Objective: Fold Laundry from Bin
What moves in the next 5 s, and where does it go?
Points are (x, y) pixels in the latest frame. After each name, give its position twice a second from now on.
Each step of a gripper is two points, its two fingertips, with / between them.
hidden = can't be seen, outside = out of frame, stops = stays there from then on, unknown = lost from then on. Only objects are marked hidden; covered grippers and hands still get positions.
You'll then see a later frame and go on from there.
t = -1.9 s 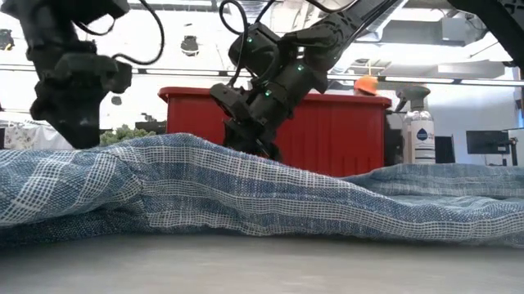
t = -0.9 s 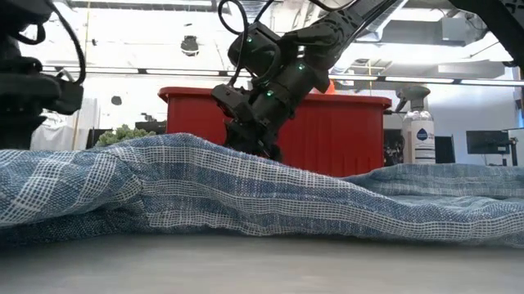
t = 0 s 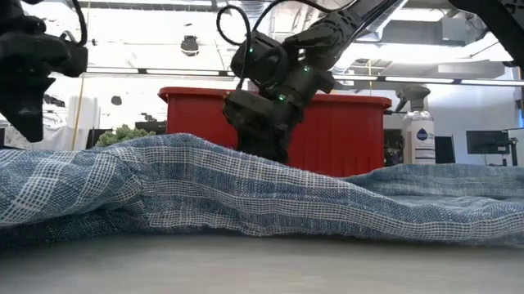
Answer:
robot's left gripper: (36, 139)/(36, 139) (101, 105)/(100, 104) (100, 138)/(93, 135) (95, 161)/(86, 160) (78, 174)/(78, 174) (52, 166)/(52, 166) (50, 167)/(50, 167) (51, 166)/(51, 166) (41, 167)/(38, 166) (20, 175)/(3, 170) (109, 106)/(108, 92)
robot's right gripper: (225, 183)/(234, 191) (229, 127)/(233, 135) (229, 105)/(234, 115) (230, 106)/(235, 117) (229, 105)/(234, 116) (215, 85)/(219, 99) (169, 115)/(175, 124) (169, 155)/(170, 156) (166, 177)/(167, 177) (162, 170)/(163, 171) (154, 116)/(154, 117)

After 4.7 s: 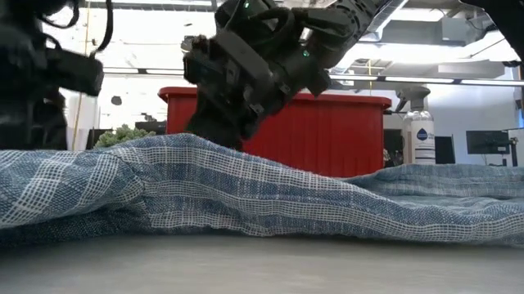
robot's left gripper: (33, 163)/(21, 151) (114, 112)/(116, 102) (109, 165)/(114, 161) (94, 186)/(98, 187) (91, 171)/(97, 169) (122, 33)/(110, 1) outside outside stops
robot's right gripper: (154, 154)/(154, 154) (160, 122)/(160, 122) (184, 162)/(184, 162) (199, 184)/(200, 185) (208, 116)/(208, 116) (317, 62)/(313, 67) outside outside outside outside outside

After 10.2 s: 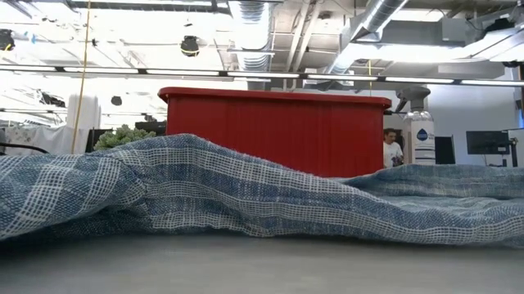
blue plaid shirt: (246, 196) (246, 196) (246, 196) (246, 196) (246, 196) (242, 193) (240, 191) (238, 190) (237, 189) (232, 187) (223, 182)

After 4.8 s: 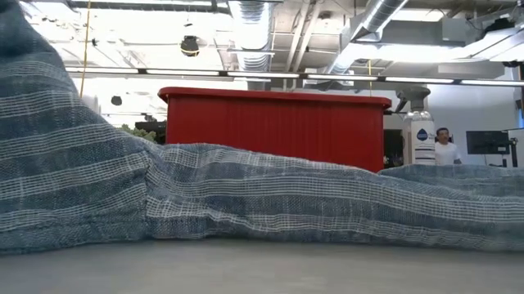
blue plaid shirt: (224, 184) (221, 178) (217, 173) (227, 169) (221, 162) (227, 161) (232, 159) (230, 159) (226, 165) (222, 171) (226, 177)
robot's left gripper: outside outside outside outside outside (147, 6)/(147, 6) (152, 36)/(152, 36) (155, 56)/(155, 56) (161, 77)/(161, 77) (171, 88)/(171, 88) (177, 92)/(177, 97)
robot's right gripper: outside outside outside outside outside (502, 114)/(502, 114) (474, 113)/(474, 113) (499, 137)/(499, 137) (495, 150)/(495, 150) (482, 154)/(483, 152) (458, 154)/(462, 151)

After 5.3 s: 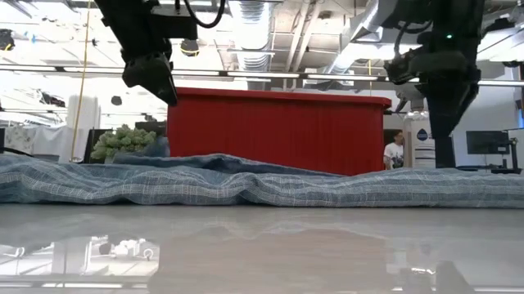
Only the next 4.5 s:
blue plaid shirt: (239, 183) (239, 183) (239, 183) (239, 183) (239, 183) (239, 183) (239, 182) (233, 176) (227, 171) (223, 170)
robot's left gripper: (176, 95)/(177, 104) (148, 38)/(149, 28) (92, 58)/(90, 41) (67, 65)/(61, 48) (58, 65)/(53, 49) (63, 64)/(58, 49) (70, 63)/(65, 48) (69, 63)/(65, 48) (67, 64)/(64, 48) (71, 61)/(74, 45)
robot's right gripper: (432, 145)/(438, 146) (389, 122)/(386, 126) (272, 101)/(274, 103) (146, 95)/(153, 96) (127, 145)/(135, 140) (127, 166)/(135, 159) (146, 167)/(146, 167) (150, 127)/(151, 127) (151, 108)/(152, 108) (160, 110)/(160, 110)

